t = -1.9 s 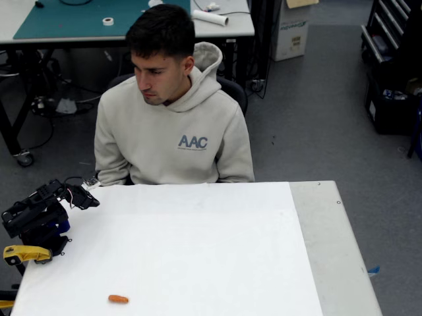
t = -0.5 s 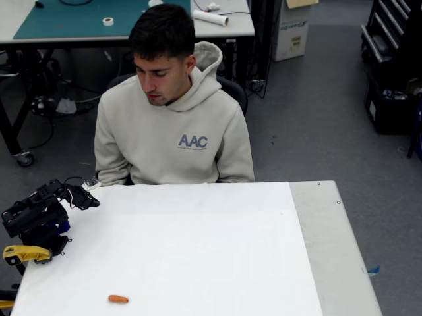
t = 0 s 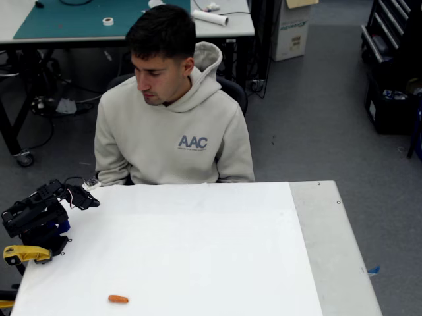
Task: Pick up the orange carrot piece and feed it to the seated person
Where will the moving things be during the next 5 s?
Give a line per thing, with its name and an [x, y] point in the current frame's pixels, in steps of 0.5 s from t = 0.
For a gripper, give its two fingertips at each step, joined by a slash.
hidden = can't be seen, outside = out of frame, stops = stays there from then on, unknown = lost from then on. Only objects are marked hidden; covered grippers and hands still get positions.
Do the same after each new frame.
gripper: [100, 205]/[100, 205] [100, 205]/[100, 205] [100, 205]/[100, 205] [100, 205]/[100, 205] [100, 205]/[100, 205] [98, 206]/[98, 206] [115, 209]/[115, 209] [128, 227]/[128, 227] [142, 236]/[142, 236] [141, 247]/[141, 247] [139, 252]/[139, 252]

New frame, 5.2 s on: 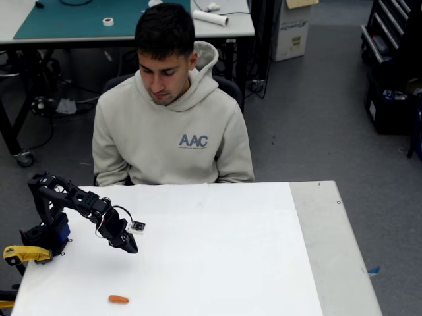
gripper: [138, 252]/[138, 252] [138, 252]/[138, 252] [130, 248]/[130, 248] [130, 263]/[130, 263] [123, 276]/[123, 276] [113, 286]/[113, 286] [112, 287]/[112, 287] [115, 286]/[109, 294] [121, 293]/[113, 304] [121, 299]/[113, 310] [118, 301]/[114, 306]

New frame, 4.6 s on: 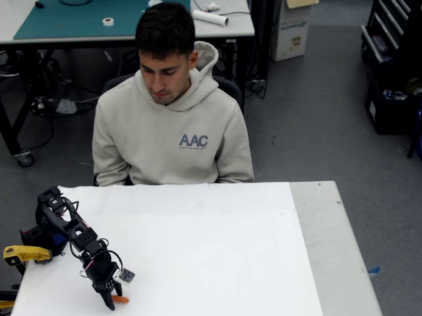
orange carrot piece: [118, 299] [118, 299] [124, 289] [131, 276] [150, 239] [178, 186] [176, 148] [170, 115] [161, 103] [153, 93] [153, 93]
gripper: [120, 299]/[112, 311] [118, 301]/[115, 305] [118, 301]/[115, 305] [130, 285]/[127, 289] [156, 247]/[154, 250] [181, 185]/[181, 187] [183, 135]/[184, 134] [173, 116]/[173, 113] [161, 102]/[161, 99] [157, 92]/[156, 90] [155, 91]/[154, 88]

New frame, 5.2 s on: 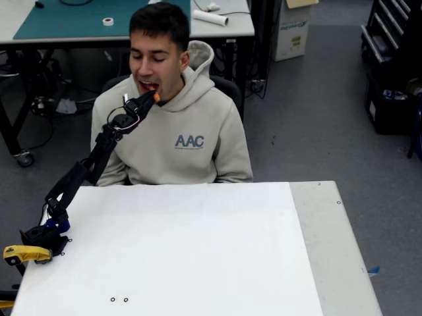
gripper: [159, 96]/[159, 93] [161, 98]/[161, 95] [160, 97]/[159, 94] [160, 96]/[159, 92] [179, 114]/[176, 106] [185, 125]/[185, 125] [181, 118]/[181, 118] [164, 133]/[164, 133] [139, 174]/[139, 174] [125, 195]/[125, 195] [123, 196]/[123, 196]

